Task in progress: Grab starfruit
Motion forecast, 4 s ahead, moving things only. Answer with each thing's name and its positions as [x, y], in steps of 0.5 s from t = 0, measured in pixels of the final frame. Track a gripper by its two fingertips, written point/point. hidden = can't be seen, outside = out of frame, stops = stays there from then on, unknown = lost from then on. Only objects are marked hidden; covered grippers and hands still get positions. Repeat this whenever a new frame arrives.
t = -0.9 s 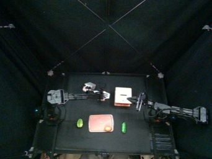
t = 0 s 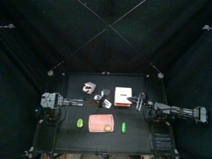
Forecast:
robot's left gripper: [105, 97]/[110, 101] [98, 106]/[103, 111] [89, 107]/[95, 111] [83, 113]/[89, 116] [80, 120]/[86, 123] [78, 123]/[85, 126] stops

